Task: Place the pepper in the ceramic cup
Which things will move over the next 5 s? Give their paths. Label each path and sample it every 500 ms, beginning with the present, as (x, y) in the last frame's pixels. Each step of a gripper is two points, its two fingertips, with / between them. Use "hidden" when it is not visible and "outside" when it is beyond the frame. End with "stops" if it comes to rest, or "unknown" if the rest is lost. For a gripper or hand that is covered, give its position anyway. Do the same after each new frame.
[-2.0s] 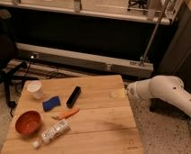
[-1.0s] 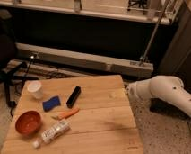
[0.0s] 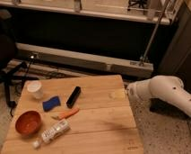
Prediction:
robot's right gripper: (125, 90)/(109, 96) (114, 82)/(98, 94) (93, 79)/(81, 99) (79, 85)/(74, 108) (69, 99)/(68, 122) (63, 109)/(64, 131) (63, 109)/(64, 131) (62, 101)/(66, 123) (59, 99)/(69, 118) (57, 100)/(70, 116) (55, 101)/(68, 116)

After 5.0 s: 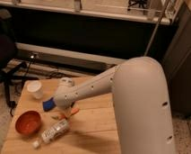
orange pepper: (66, 114) (66, 114) (66, 114) (66, 114) (65, 115) hidden (38, 95) (32, 86) (28, 78) (26, 75) (37, 74)
clear plastic bottle with white label: (52, 133) (52, 133) (51, 135) (51, 135) (50, 135) stops
robot's right gripper: (55, 101)/(68, 116) (56, 101)/(68, 116) (58, 107)/(69, 122) (61, 112)/(66, 119) (62, 115)/(65, 119) (55, 110)/(55, 111) (41, 97)/(42, 99) (32, 85)/(33, 87) (25, 81)/(26, 82) (26, 78)/(26, 80) (32, 80)/(32, 81)

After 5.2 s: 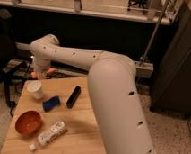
robot's right gripper: (37, 77)/(37, 78) (35, 78)/(36, 79) (38, 79)/(39, 80) (39, 82)/(39, 82) (40, 81)/(41, 82) (39, 81)/(40, 82) (40, 81)/(41, 82) (39, 82)/(39, 83) (37, 82)/(39, 85) (32, 80)/(40, 89) (31, 80)/(40, 91)

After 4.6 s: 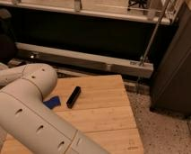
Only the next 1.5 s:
robot's right gripper: (32, 80)/(40, 90) (31, 80)/(40, 91) (27, 79)/(36, 92) (23, 77)/(36, 92)

